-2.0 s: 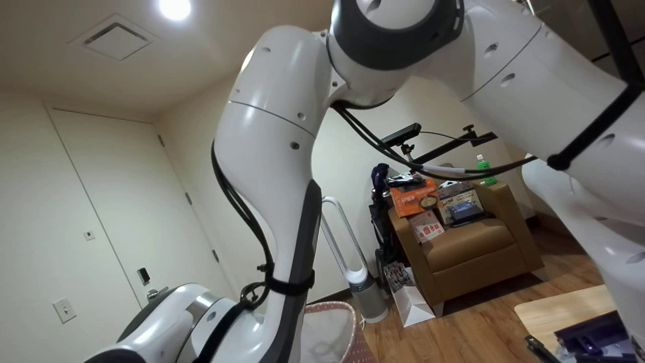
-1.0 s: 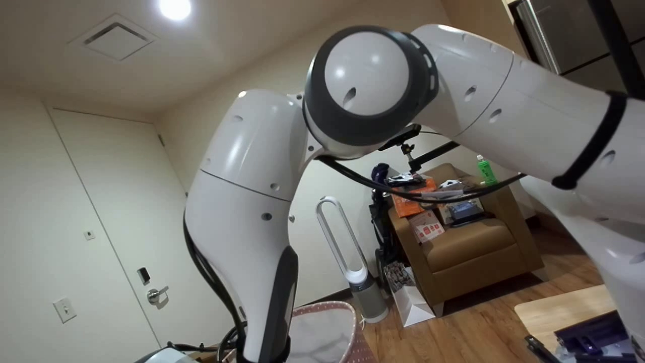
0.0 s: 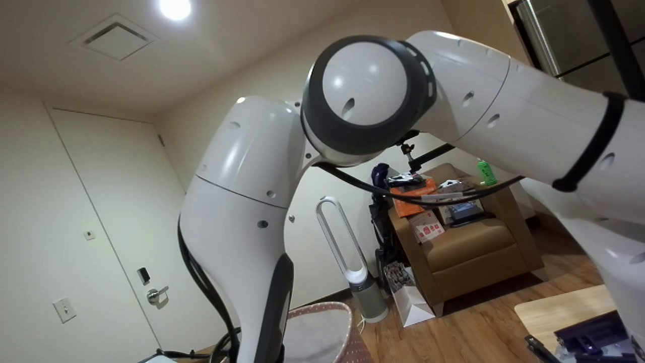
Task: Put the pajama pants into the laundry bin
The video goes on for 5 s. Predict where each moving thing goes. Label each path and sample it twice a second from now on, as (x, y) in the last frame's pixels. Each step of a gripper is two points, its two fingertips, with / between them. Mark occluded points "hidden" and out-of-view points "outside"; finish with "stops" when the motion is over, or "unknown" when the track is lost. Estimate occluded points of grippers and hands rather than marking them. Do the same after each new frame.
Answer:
plaid pajama pants: hidden hidden (252, 354) (284, 349) (313, 341) (319, 337) hidden hidden hidden hidden hidden
gripper: outside outside (230, 333)/(230, 335) (306, 292)/(306, 293) (330, 339)/(330, 340) outside outside outside outside outside outside

